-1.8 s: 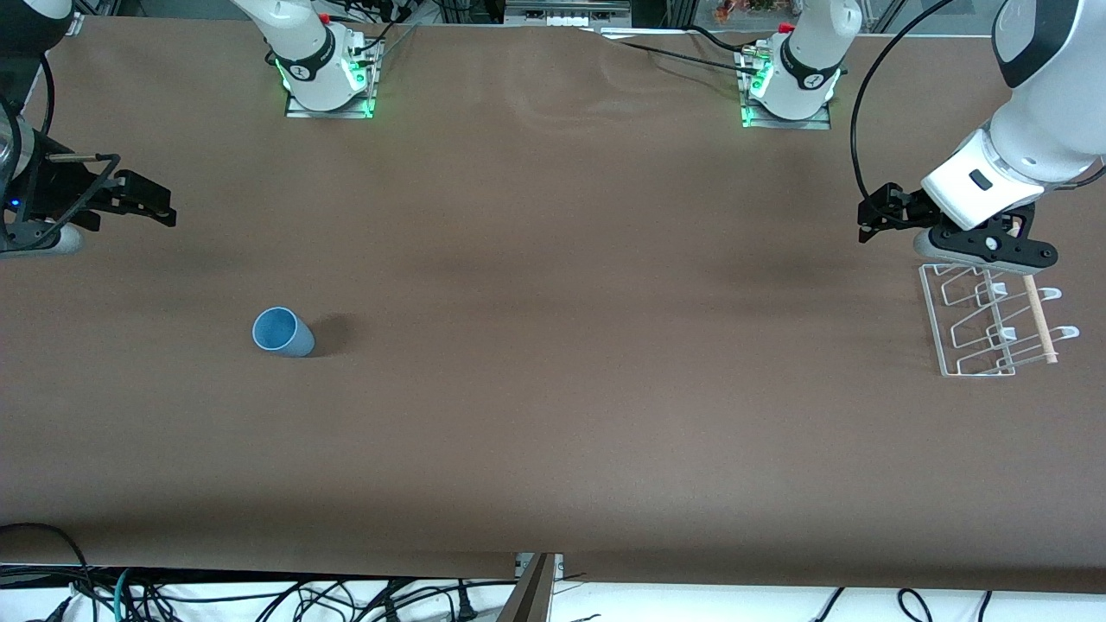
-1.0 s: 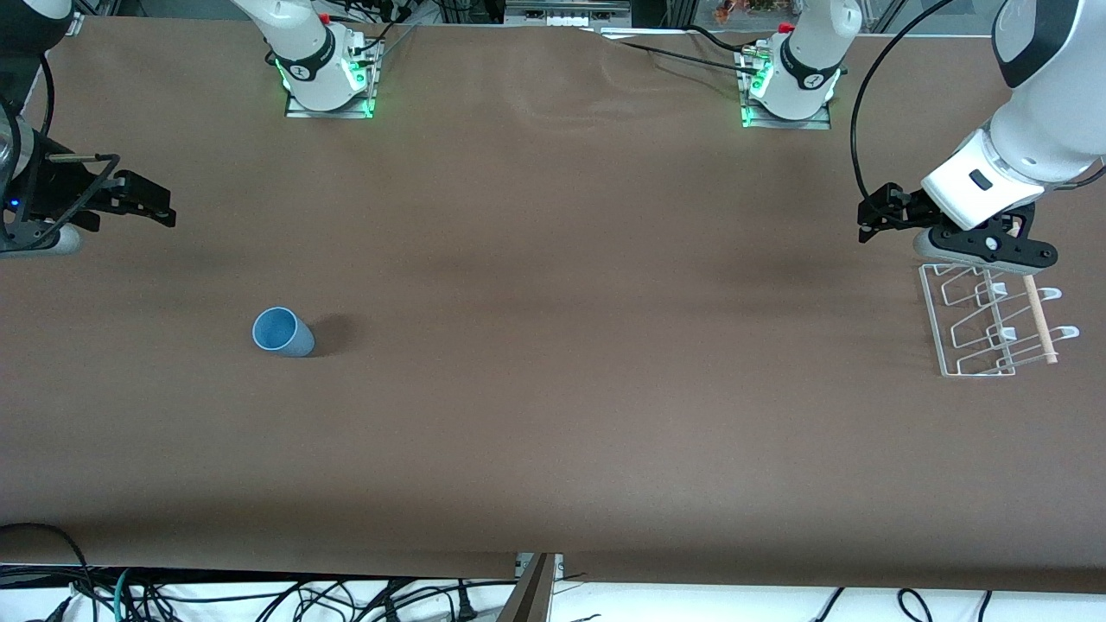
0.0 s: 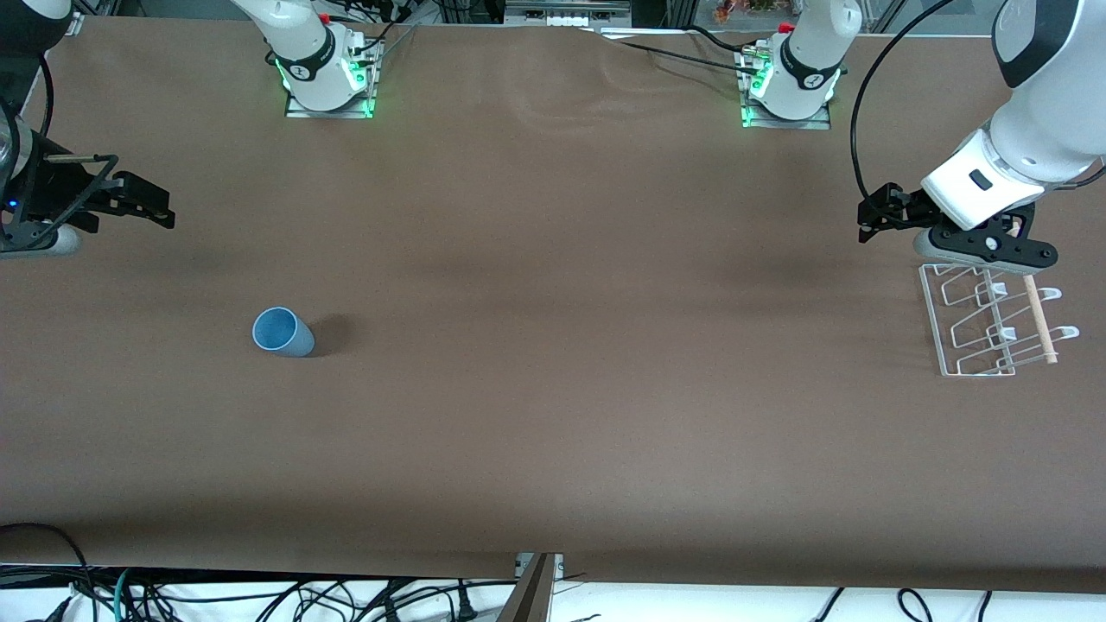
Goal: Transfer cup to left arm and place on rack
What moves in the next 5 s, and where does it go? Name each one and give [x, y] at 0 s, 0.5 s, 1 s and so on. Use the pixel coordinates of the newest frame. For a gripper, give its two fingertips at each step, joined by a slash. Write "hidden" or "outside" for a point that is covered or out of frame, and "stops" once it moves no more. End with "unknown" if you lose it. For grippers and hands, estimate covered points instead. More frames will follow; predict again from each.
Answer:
robot's right gripper: [100, 226]/[169, 222] [100, 228]/[170, 224] [114, 244]/[181, 240] [123, 264]/[189, 261] [141, 290]/[203, 287] [174, 319]/[230, 316] [204, 337]/[256, 334] [221, 340]/[271, 336] [234, 337]/[281, 333] [244, 335]/[279, 333] [258, 334]/[260, 334]

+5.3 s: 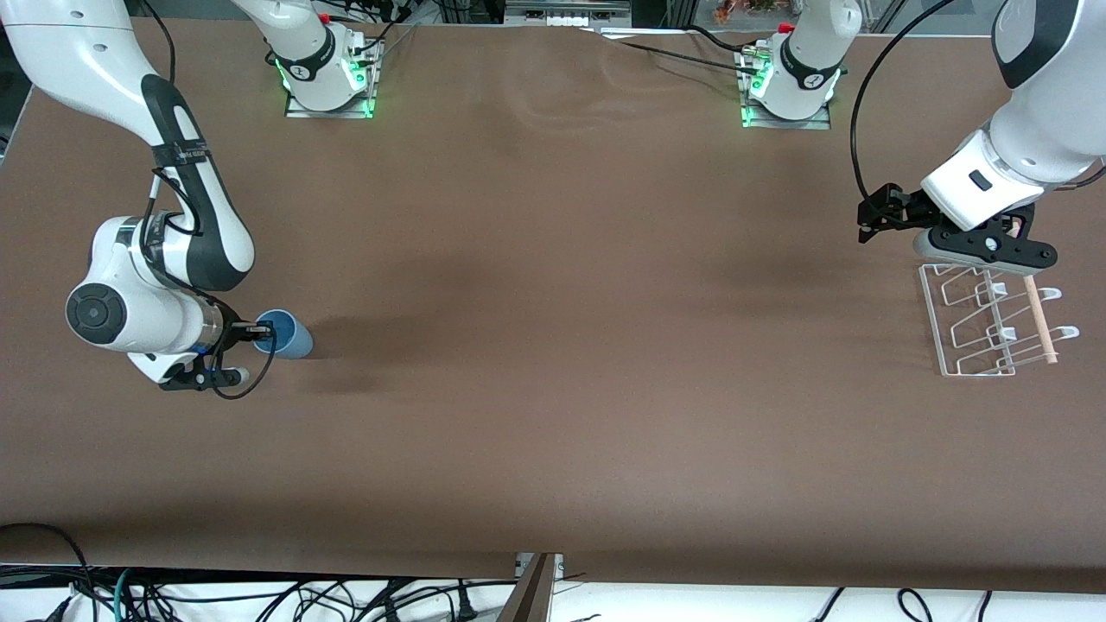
blue cup: [283, 333] [289, 349] [369, 341] [451, 334] [515, 322] [578, 310] [628, 299] [638, 295] [648, 290] [648, 290] [664, 277]
robot's left gripper: [862, 236]/[928, 249] [862, 236]/[928, 249] [862, 236]/[927, 250] [844, 240]/[906, 258] [838, 253]/[887, 292] [779, 254]/[807, 308] [720, 273]/[731, 334] [687, 273]/[693, 334] [655, 276]/[658, 326] [655, 278]/[658, 325] [673, 264]/[672, 310]
robot's right gripper: [258, 335]/[260, 335] [263, 349]/[265, 349] [331, 351]/[333, 350] [425, 336]/[427, 336] [510, 322]/[513, 322] [572, 311]/[574, 311] [605, 294]/[607, 294] [620, 285]/[622, 285] [622, 286]/[624, 286] [622, 286]/[624, 286] [609, 282]/[638, 286]

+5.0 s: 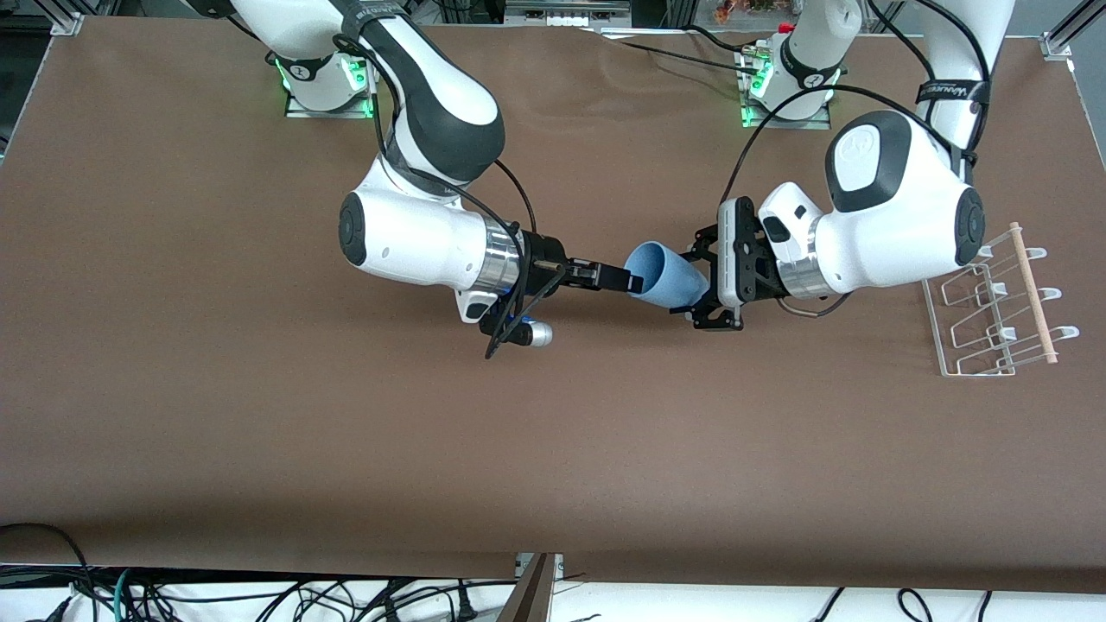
blue cup: [665, 276] [757, 276] [836, 275] hidden hidden [1037, 271] [1038, 270] [1041, 268] [1041, 267] [1020, 275] [984, 291]
robot's left gripper: [676, 263]/[675, 309] [771, 261]/[773, 306] [865, 245]/[877, 291] [936, 216]/[959, 261] [971, 223]/[1002, 262] [1015, 252]/[1044, 292] [1032, 245]/[1059, 281] [1032, 249]/[1057, 284] [1031, 251]/[1056, 285] [1017, 255]/[1041, 288] [1009, 252]/[1038, 294]
robot's right gripper: [607, 282]/[638, 286] [594, 285]/[635, 290] [565, 302]/[605, 308] [499, 324]/[542, 326] [413, 340]/[462, 341] [310, 355]/[365, 359] [216, 341]/[278, 351] [175, 280]/[242, 291] [136, 266]/[208, 273] [104, 241]/[179, 242] [109, 236]/[183, 236]

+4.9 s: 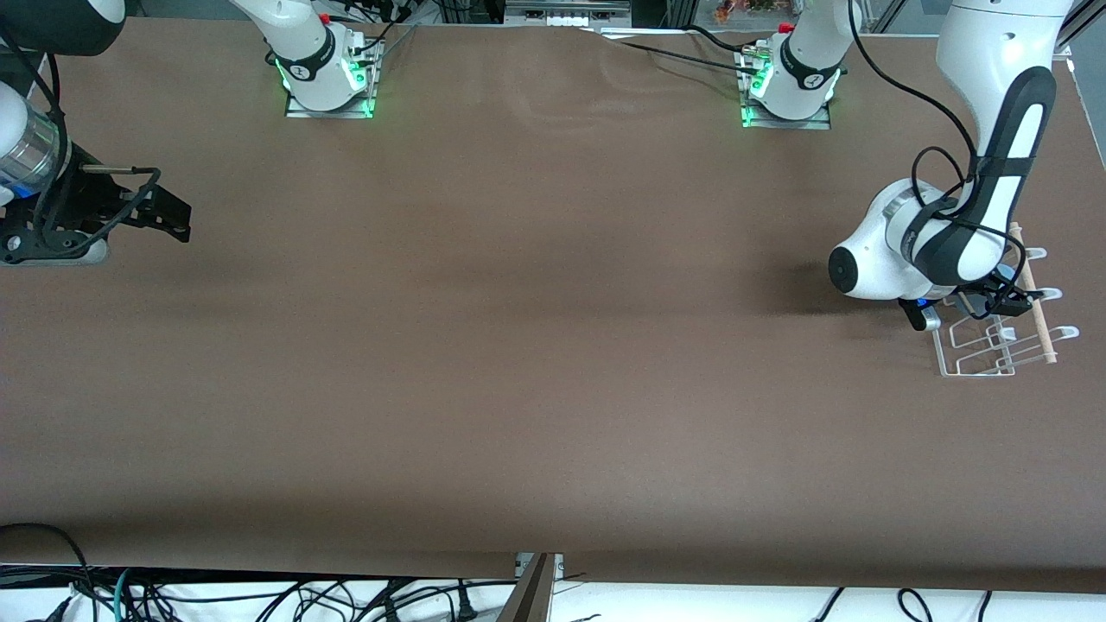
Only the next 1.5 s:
robot's left gripper: [1008, 252]/[1037, 294] [993, 247]/[1038, 283] [930, 238]/[990, 259] [897, 235]/[963, 250]

